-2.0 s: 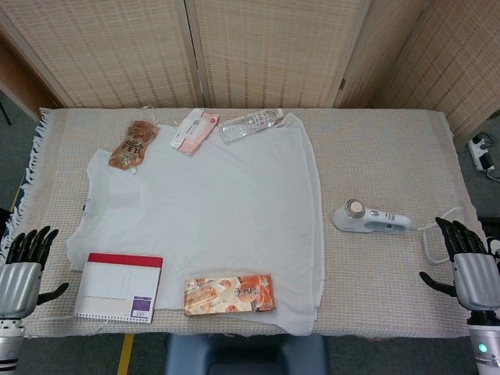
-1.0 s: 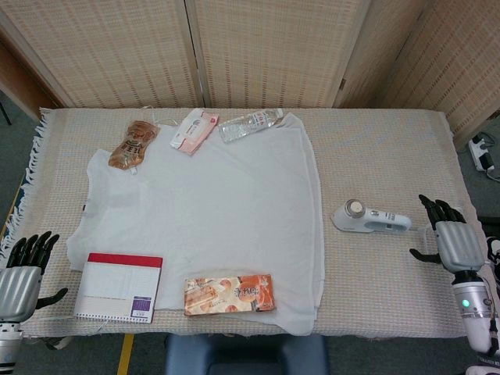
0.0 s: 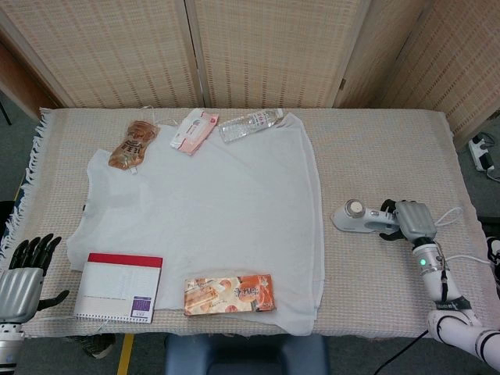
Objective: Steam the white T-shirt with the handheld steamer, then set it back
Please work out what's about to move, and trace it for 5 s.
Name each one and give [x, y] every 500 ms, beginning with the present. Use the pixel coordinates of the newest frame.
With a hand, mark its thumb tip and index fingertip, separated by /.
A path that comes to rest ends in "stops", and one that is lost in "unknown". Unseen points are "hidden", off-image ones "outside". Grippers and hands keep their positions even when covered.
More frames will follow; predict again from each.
white handheld steamer: [369, 220] [369, 220] [367, 220] [355, 215] [324, 201] [305, 200] [287, 206] [266, 215] [284, 213] [309, 199] [280, 197]
left robot hand: [69, 291]/[61, 237] [67, 292]/[60, 238] [71, 290]/[65, 237] [96, 277]/[97, 232] [164, 254]/[169, 224] [195, 242]/[198, 220] [196, 246]/[201, 218] [197, 250]/[203, 220] [195, 253]/[202, 223] stops
right robot hand: [380, 234]/[381, 211] [376, 226]/[378, 211] [372, 225]/[375, 213] [359, 221]/[362, 208] [331, 207]/[332, 192] [311, 206]/[313, 190] [293, 212]/[293, 196] [272, 219]/[270, 204] [288, 216]/[288, 201] [312, 203]/[315, 189] [283, 200]/[285, 186]

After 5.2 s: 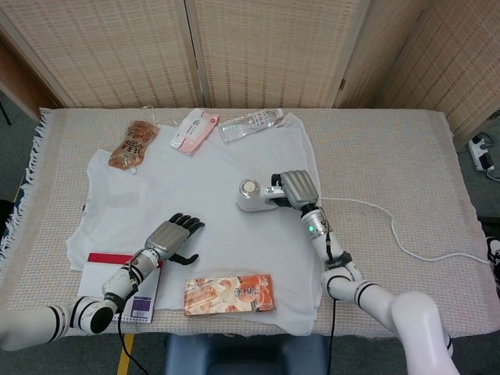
white handheld steamer: [268, 196] [287, 192] [309, 184] [278, 198] [269, 221] [289, 242] [323, 232] [356, 215] [371, 211] stops
left robot hand: [198, 255]/[205, 224] [197, 255]/[204, 224] [197, 255]/[204, 224] [197, 253]/[203, 223] [197, 253]/[203, 223] [198, 254]/[205, 224] [199, 249]/[205, 217] [193, 240]/[197, 207] [181, 232]/[183, 198] [159, 220]/[156, 185] [96, 230]/[85, 185]
right robot hand: [271, 199]/[273, 184] [291, 195]/[293, 180] [312, 187]/[315, 173] [281, 202]/[283, 187] [276, 224]/[273, 209] [296, 246]/[292, 230] [330, 237]/[328, 221] [361, 221]/[362, 205] [377, 219]/[381, 193] [386, 227]/[392, 176] [422, 245]/[436, 190]

